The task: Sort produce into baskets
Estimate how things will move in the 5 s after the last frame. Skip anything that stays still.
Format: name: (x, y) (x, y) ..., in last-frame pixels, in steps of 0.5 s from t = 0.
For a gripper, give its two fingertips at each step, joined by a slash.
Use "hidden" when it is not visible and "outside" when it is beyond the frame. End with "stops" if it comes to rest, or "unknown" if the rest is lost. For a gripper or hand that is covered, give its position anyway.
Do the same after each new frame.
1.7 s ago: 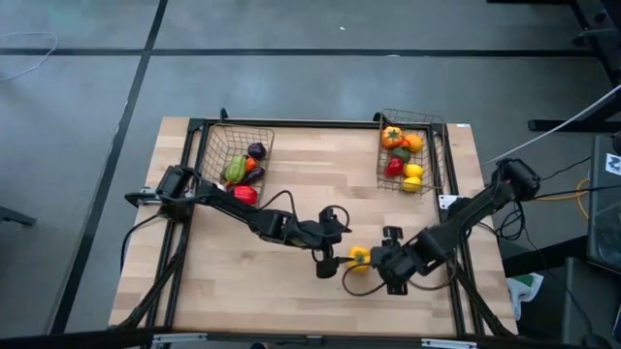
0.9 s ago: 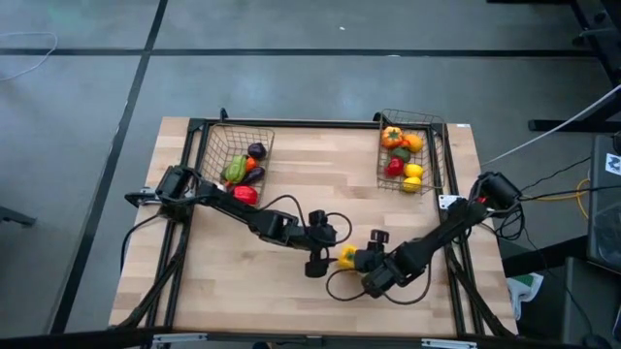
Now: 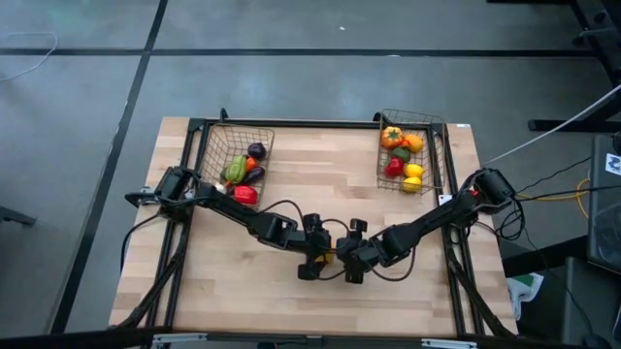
yellow bell pepper: (323, 254) (320, 251) (318, 248) (315, 245) (312, 241) (310, 242) (308, 248) (304, 249) (303, 249) (301, 248) (300, 237)
robot's left gripper: (329, 237)/(328, 262) (320, 237)/(320, 261) (323, 235)/(322, 260) (316, 228)/(319, 253) (295, 229)/(311, 245) (298, 233)/(316, 245) (299, 234)/(318, 246) (297, 235)/(314, 249) (298, 237)/(315, 252) (296, 234)/(310, 252) (294, 234)/(306, 249)
robot's right gripper: (338, 258)/(340, 244) (338, 258)/(340, 245) (337, 258)/(339, 245) (335, 258)/(337, 245) (332, 254)/(335, 241) (326, 247)/(329, 234) (320, 245)/(324, 233) (318, 245)/(322, 233) (316, 245)/(321, 233) (318, 245)/(322, 233) (331, 238)/(336, 225)

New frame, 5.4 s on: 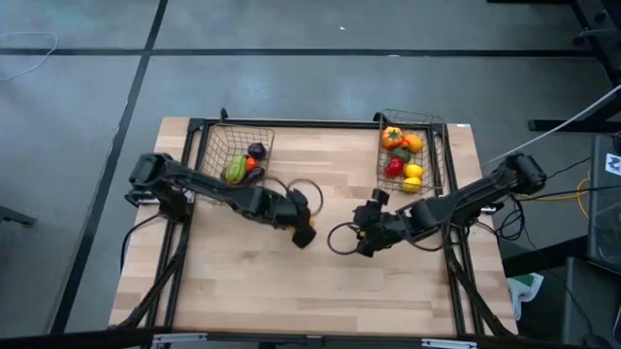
yellow bell pepper: (300, 224) hidden hidden hidden hidden hidden hidden hidden hidden hidden (256, 162)
robot's left gripper: (296, 217)/(308, 231) (260, 149)/(278, 160) (244, 150)/(263, 158) (244, 147)/(263, 154) (243, 146)/(262, 152) (250, 144)/(270, 148) (251, 143)/(270, 147) (251, 143)/(270, 148) (251, 143)/(270, 148) (251, 144)/(270, 148) (247, 147)/(269, 154)
robot's right gripper: (348, 226)/(352, 213) (355, 218)/(360, 205) (354, 219)/(359, 205) (354, 219)/(359, 205) (359, 220)/(363, 206) (377, 208)/(379, 195) (377, 208)/(377, 196) (381, 212)/(380, 201) stops

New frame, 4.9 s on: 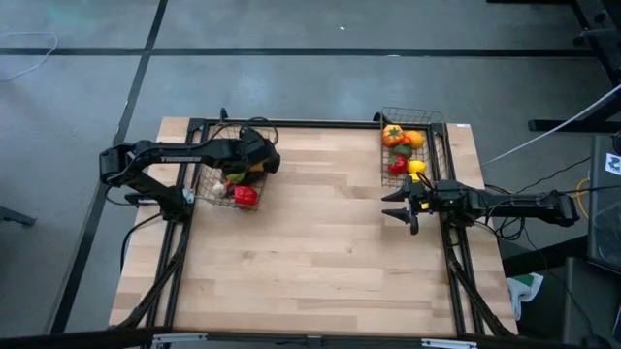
robot's left gripper: (247, 148)/(267, 154) (261, 143)/(283, 147) (265, 128)/(281, 149) (252, 134)/(265, 156) (248, 148)/(255, 169) (246, 161)/(249, 181) (242, 170)/(243, 184) (244, 177)/(245, 183) stops

